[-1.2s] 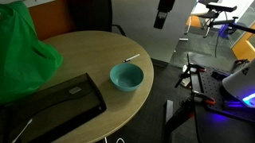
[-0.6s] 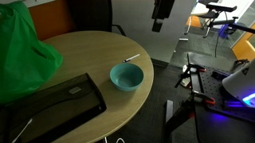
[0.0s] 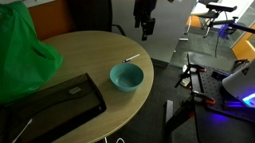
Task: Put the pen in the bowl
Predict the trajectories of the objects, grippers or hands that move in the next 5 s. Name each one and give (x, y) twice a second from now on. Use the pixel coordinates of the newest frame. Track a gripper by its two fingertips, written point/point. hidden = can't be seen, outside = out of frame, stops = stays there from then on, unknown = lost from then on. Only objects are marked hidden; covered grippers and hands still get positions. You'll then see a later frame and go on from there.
gripper: (136, 28)/(143, 39) (133, 37)/(139, 47) (132, 39)/(139, 48) (129, 45)/(135, 54) (125, 54)/(130, 60) (125, 58)/(126, 60) (124, 58)/(124, 58) (123, 53)/(125, 56) (124, 54)/(129, 59) (126, 56)/(130, 61) (127, 58)/(129, 60)

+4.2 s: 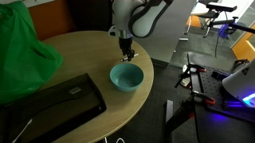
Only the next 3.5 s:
white pen with dark cap: (130, 57) (130, 57) (130, 57) (129, 56) (126, 58) (124, 62) (125, 70) (127, 79)
gripper: (125, 55)/(129, 60) (126, 56)/(130, 60) (127, 58)/(128, 59) (126, 56)/(127, 57) (124, 52)/(126, 53) (117, 65)/(119, 67) (118, 71)/(122, 73) (125, 65)/(137, 70)

